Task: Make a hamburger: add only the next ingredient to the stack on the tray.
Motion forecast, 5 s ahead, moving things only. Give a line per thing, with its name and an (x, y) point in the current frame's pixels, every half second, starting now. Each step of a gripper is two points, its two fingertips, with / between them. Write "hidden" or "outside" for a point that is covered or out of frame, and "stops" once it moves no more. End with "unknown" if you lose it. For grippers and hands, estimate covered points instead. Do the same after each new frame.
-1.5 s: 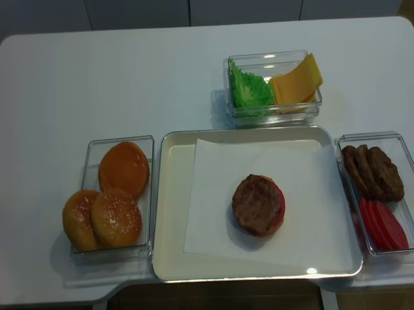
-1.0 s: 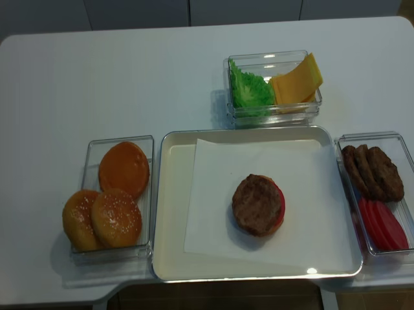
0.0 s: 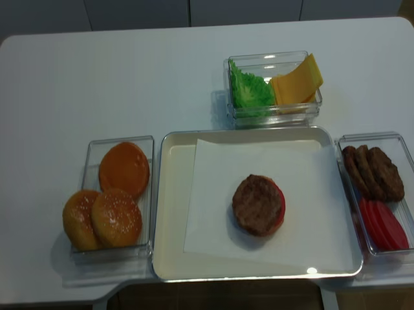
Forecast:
yellow cheese slice: (298, 83) (298, 83) (298, 83) (298, 83) (299, 83) (299, 83) (299, 83) (299, 83) (299, 83) (305, 78) (315, 63)
black robot gripper: outside outside outside (347, 101)/(361, 114) (332, 90)/(345, 99) (317, 79)/(330, 85) (312, 75)/(323, 79) (314, 74)/(321, 78) (316, 74)/(319, 76) (319, 68)/(321, 70) (325, 52)/(327, 55)

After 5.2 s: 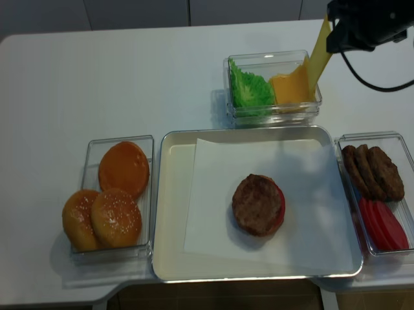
yellow cheese slice: (320, 56) (306, 115) (284, 165) (247, 185) (252, 195) (241, 191) (232, 193) (244, 198) (253, 199) stops
black robot gripper: (328, 44)/(331, 46) (313, 106)/(316, 109) (291, 159)/(293, 162) (253, 179)/(256, 182) (251, 185)/(254, 188) (240, 184)/(243, 187) (239, 182)/(242, 186) (254, 187)/(256, 190) (265, 187)/(268, 190) stops

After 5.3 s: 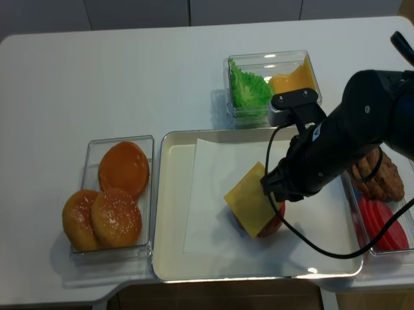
black robot gripper: (267, 187)/(269, 191) (273, 184)/(287, 197) (309, 165)/(324, 177) (367, 164)/(378, 178) (390, 192)/(400, 207) outside outside outside outside outside outside

